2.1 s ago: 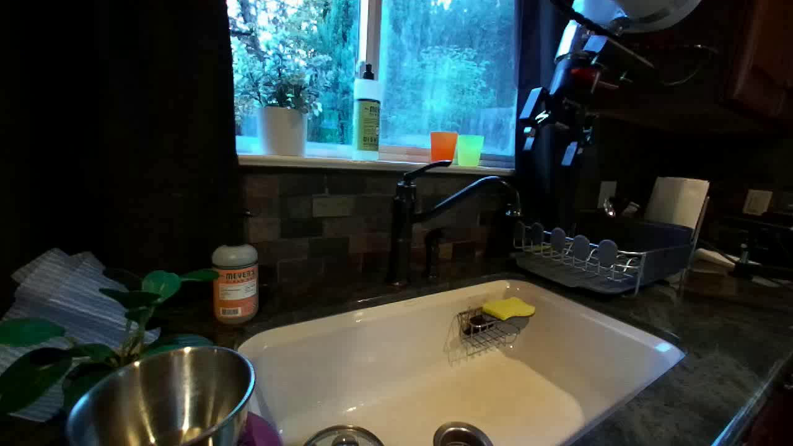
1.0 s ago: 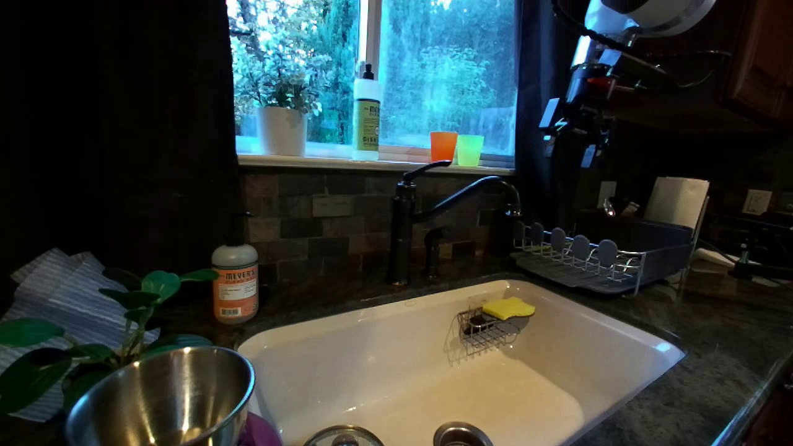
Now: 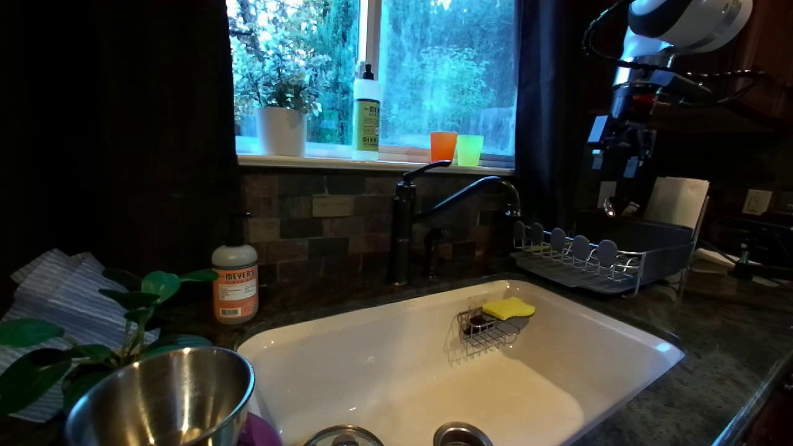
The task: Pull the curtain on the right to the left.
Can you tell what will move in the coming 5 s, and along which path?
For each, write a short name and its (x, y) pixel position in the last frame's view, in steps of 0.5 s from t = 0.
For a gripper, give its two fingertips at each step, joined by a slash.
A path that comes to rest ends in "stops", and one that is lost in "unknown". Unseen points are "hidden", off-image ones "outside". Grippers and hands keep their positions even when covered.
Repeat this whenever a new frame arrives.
black curtain: (554, 120) (554, 120) (554, 120) (554, 120) (554, 120) (554, 120) (553, 120) (552, 120) (543, 120) (530, 119) (535, 121)
gripper: (628, 178)/(599, 172) (646, 195)/(612, 189) (634, 188)/(603, 185) (627, 179)/(601, 184) (616, 174)/(591, 179) (592, 187)/(569, 190) (574, 195)/(552, 200) (556, 204)/(546, 206) (517, 183)/(517, 183) (476, 160)/(476, 160) (517, 189)/(515, 189)

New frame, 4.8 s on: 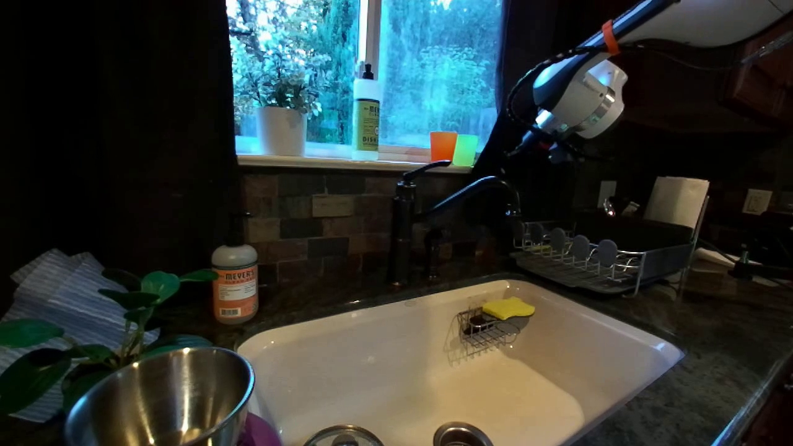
gripper: (497, 179)/(497, 179) (535, 194)/(528, 193) (551, 196)/(535, 197) (546, 206)/(533, 207) (531, 210)/(527, 211) (509, 194)/(509, 194) (504, 200)/(501, 201) (510, 199)/(501, 200) (512, 191)/(502, 190) (512, 191)/(506, 190) (556, 200)/(543, 201)

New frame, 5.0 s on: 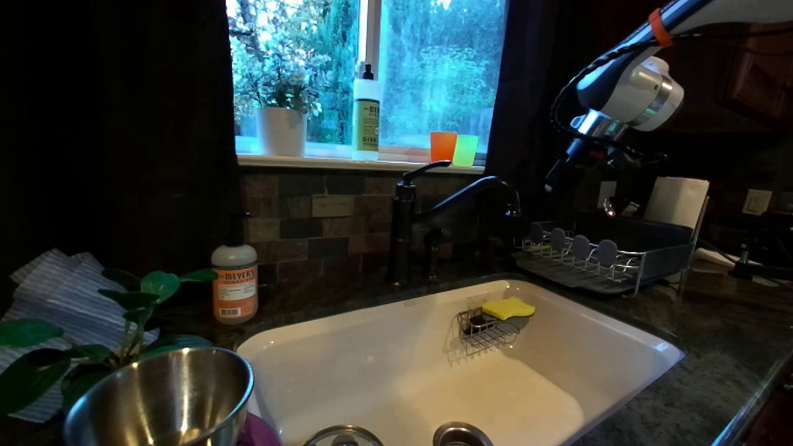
gripper: (556, 200)/(543, 201) (563, 200)/(546, 200) (548, 194)/(530, 193) (540, 212)/(522, 211) (531, 217)/(520, 217) (524, 213)/(523, 213) (509, 187)/(508, 187) (505, 201)/(505, 201) (497, 213)/(495, 213) (506, 214)/(495, 217) (497, 195)/(486, 198)

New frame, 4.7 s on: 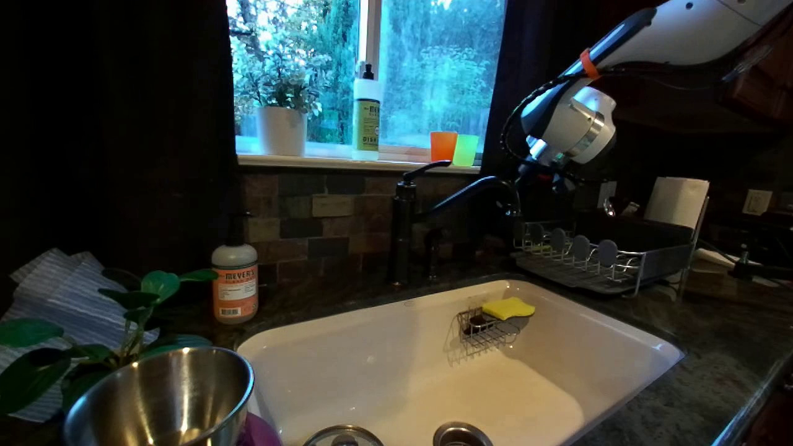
gripper: (506, 209)/(494, 214) (489, 183)/(481, 186) (484, 154)/(479, 156) (538, 131)/(528, 136) (537, 116)/(524, 116) (530, 102)/(517, 101) (552, 82)/(535, 84) (579, 92)/(555, 97) (617, 70)/(586, 79) (578, 53)/(548, 66) (531, 36)/(502, 53)

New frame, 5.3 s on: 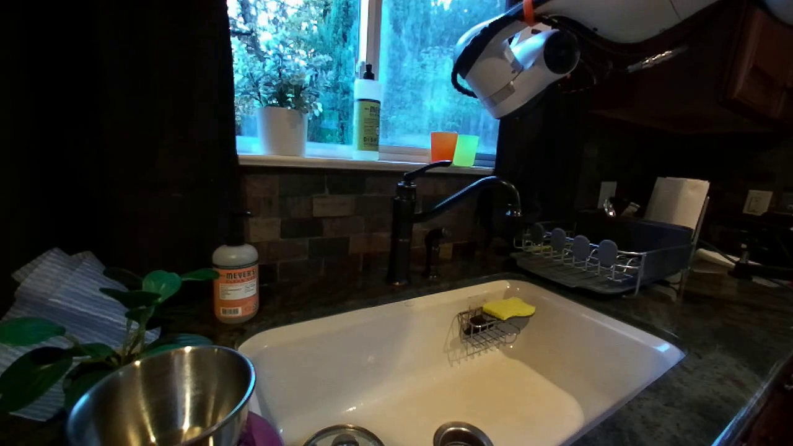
black curtain: (541, 121) (541, 121) (541, 121) (545, 121) (552, 120) (571, 118) (552, 119) (538, 118) (542, 118) (546, 119) (550, 119)
gripper: (509, 60)/(482, 80) (517, 81)/(490, 93) (515, 69)/(491, 73) (510, 75)/(487, 75) (551, 83)/(528, 79) (605, 81)/(578, 79) (536, 75)/(512, 71) (505, 73)/(482, 71) (564, 77)/(538, 83) (598, 48)/(567, 57) (585, 38)/(552, 46)

